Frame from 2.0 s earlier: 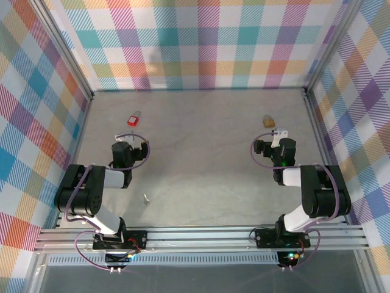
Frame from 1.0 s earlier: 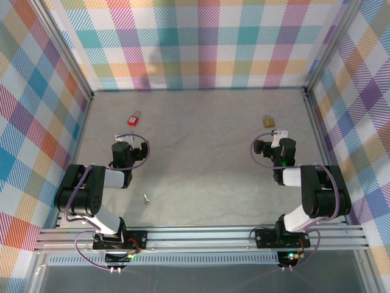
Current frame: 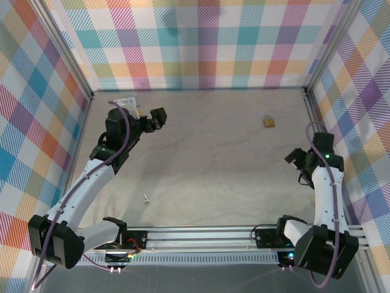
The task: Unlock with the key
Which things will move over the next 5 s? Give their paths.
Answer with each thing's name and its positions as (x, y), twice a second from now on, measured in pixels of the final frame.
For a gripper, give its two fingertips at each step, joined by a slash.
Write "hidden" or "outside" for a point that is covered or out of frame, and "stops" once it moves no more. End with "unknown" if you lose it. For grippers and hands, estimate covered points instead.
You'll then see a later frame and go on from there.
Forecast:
robot's left gripper: (142, 112)/(162, 109) (168, 137)/(187, 135) (168, 138)/(187, 135) (168, 139)/(187, 136) (168, 139)/(187, 136) (168, 139)/(186, 136) (167, 140)/(186, 136) (164, 140)/(182, 135) (159, 138)/(177, 132) stops
robot's right gripper: (291, 161)/(309, 178) (317, 181)/(322, 200) (316, 193)/(319, 208) (316, 199)/(318, 211) (316, 204)/(317, 208) (306, 191)/(308, 198) (293, 182)/(298, 196) (290, 190)/(298, 204) (293, 195)/(301, 209) (293, 196)/(300, 208) (292, 196)/(293, 198)

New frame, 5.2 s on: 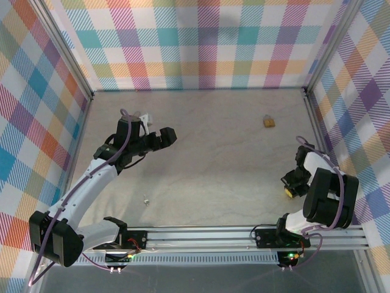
small key with ring: hidden (262, 179) (262, 179) (261, 179) (260, 180) (260, 180) hidden hidden hidden (207, 155) (207, 155)
robot's left gripper: (157, 141)/(174, 135) (154, 143)/(171, 136) (155, 146)/(172, 138) (156, 148)/(172, 140) (156, 149)/(172, 141) (155, 149)/(172, 141) (161, 151)/(178, 144) (187, 157)/(198, 145) (204, 163)/(207, 144) (210, 160)/(210, 142) (211, 152)/(210, 146)
robot's right gripper: (289, 194)/(290, 194) (264, 177)/(264, 177) (251, 169)/(254, 170) (256, 178)/(264, 179) (255, 180)/(263, 180) (259, 181)/(262, 181) (259, 180)/(259, 180) (241, 163)/(242, 163) (214, 154)/(215, 154) (206, 153)/(207, 153) (209, 158)/(210, 158)

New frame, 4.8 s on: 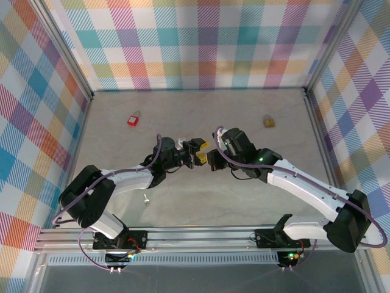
small key with ring: (207, 155) (208, 155) (209, 155) (197, 151) (184, 146) (179, 141) (178, 138) (179, 138) (187, 139) (200, 153) (202, 157)
robot's left gripper: (211, 153)/(210, 144) (210, 152)/(210, 147) (210, 151)/(210, 151) (190, 133)/(190, 133) (181, 134)/(181, 134) (177, 128)/(177, 128) (177, 127)/(177, 127) (176, 127)/(176, 127) (128, 120)/(144, 105) (124, 119)/(144, 115) (122, 118)/(139, 115)
robot's right gripper: (207, 157)/(208, 157) (211, 158)/(211, 158) (211, 159)/(212, 159) (196, 145)/(208, 147) (183, 140)/(188, 144) (179, 142)/(180, 145) (178, 142)/(178, 143) (178, 142)/(178, 142) (191, 140)/(191, 140) (202, 157)/(203, 157) (207, 166)/(208, 166)

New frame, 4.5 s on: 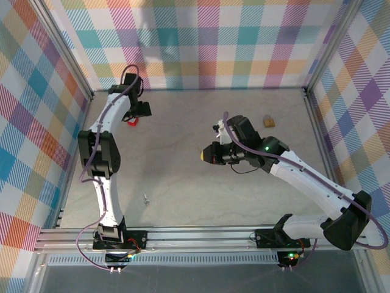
red padlock: (134, 119) (134, 119) (134, 119) (134, 119) (132, 121) (131, 122) (137, 118) (144, 112) (172, 117) (177, 125) (181, 126)
small key with ring: (200, 153) (202, 157) (204, 162) (204, 162) (204, 162) (203, 161) (200, 156) (197, 151) (190, 143) (188, 136) (190, 135)
robot's left gripper: (124, 118)/(144, 115) (122, 118)/(139, 115) (124, 121)/(141, 119) (126, 121)/(139, 120) (128, 122)/(136, 120) (127, 125)/(137, 123) (129, 124)/(135, 123) (144, 120)/(147, 114) (173, 119)/(175, 112) (179, 127)/(182, 121) (183, 129)/(185, 123)
robot's right gripper: (202, 157)/(203, 157) (207, 166)/(208, 166) (206, 168)/(207, 168) (206, 167)/(206, 168) (205, 167)/(206, 167) (205, 166)/(205, 166) (205, 167)/(206, 167) (200, 153)/(200, 153) (192, 147)/(193, 147) (190, 140)/(191, 139) (191, 138)/(191, 138)

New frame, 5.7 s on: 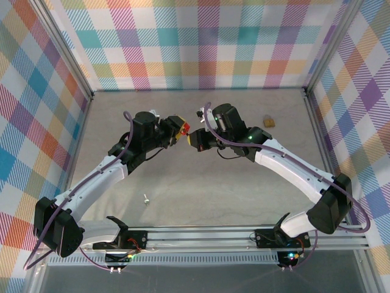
robot's right gripper: (190, 138)/(190, 138) (191, 141)/(191, 141) (197, 140)/(197, 140) (195, 141)/(195, 141) (192, 143)/(193, 142) (193, 143)/(193, 143) (192, 146)/(193, 146) (193, 143)/(194, 143) (188, 141)/(189, 141) (188, 143)/(189, 143) (190, 140)/(190, 139)

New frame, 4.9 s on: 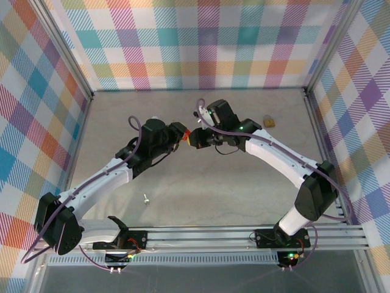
red padlock: (182, 131) (181, 128) (183, 122) (186, 116) (189, 114) (190, 116) (183, 125) (184, 136) (191, 144) (193, 146) (194, 146)
small key with ring: (188, 139) (188, 135) (191, 130) (195, 124) (199, 121) (200, 125) (191, 137) (189, 150) (193, 158) (195, 160) (196, 161)
robot's left gripper: (183, 135)/(186, 129) (183, 134)/(185, 128) (185, 125)/(187, 121) (189, 117)/(191, 114) (192, 116)/(194, 114) (193, 118)/(196, 117) (183, 128)/(189, 128) (180, 141)/(187, 143) (190, 148)/(196, 152) stops
robot's right gripper: (190, 139)/(190, 139) (189, 139)/(189, 139) (191, 132)/(191, 132) (196, 124)/(196, 125) (201, 121)/(201, 122) (212, 111)/(214, 120) (218, 116)/(226, 128) (219, 110)/(230, 118) (200, 126)/(208, 129) (197, 136)/(202, 137) (199, 136)/(207, 137)

